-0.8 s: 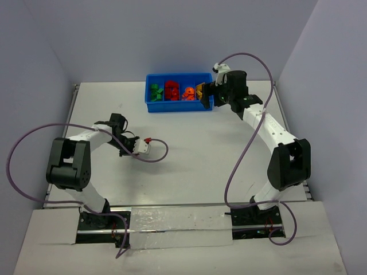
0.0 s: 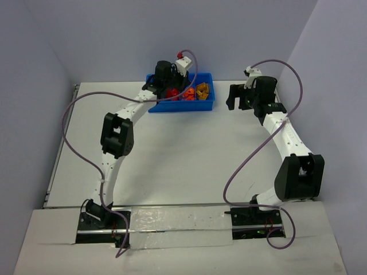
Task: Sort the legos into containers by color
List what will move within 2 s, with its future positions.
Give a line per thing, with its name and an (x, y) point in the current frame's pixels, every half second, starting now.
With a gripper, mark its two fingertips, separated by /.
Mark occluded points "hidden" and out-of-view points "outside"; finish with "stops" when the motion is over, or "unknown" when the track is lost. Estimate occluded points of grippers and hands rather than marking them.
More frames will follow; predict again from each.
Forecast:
robot's left gripper: (189, 82)/(190, 83) (185, 87)/(189, 90) (179, 77)/(193, 86) (130, 95)/(149, 98) (103, 128)/(123, 129)
robot's right gripper: (227, 102)/(245, 99) (227, 102)/(245, 101) (227, 102)/(245, 100) (229, 120)/(246, 117) (231, 131)/(250, 130)

